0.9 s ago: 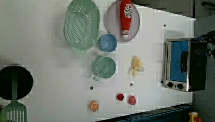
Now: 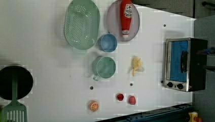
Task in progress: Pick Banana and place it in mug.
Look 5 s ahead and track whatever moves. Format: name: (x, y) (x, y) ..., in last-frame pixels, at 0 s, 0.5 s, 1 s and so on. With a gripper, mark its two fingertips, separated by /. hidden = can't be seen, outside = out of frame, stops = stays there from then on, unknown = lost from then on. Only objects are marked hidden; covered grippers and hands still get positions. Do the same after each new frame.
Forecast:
peeled toy banana: (137, 66) (137, 66) (137, 66) (136, 67) (136, 67) (144, 60) (173, 53) (169, 58) (139, 69) (118, 73) (115, 72)
black robot gripper: (197, 53)/(204, 67) (156, 57)/(167, 64) (140, 65)/(151, 67) (137, 66)/(144, 67) (133, 67)/(138, 67) (141, 60)/(145, 60) (169, 53)/(173, 54) (164, 57)/(169, 59) (134, 68)/(139, 69) (114, 72)/(118, 73) (111, 71)/(117, 72)

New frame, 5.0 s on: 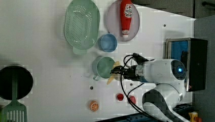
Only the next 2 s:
peeled toy banana: (116, 72) (106, 67) stops
black robot gripper: (111, 71)/(117, 72) (114, 65)/(127, 72) (142, 54)/(155, 64) outside outside

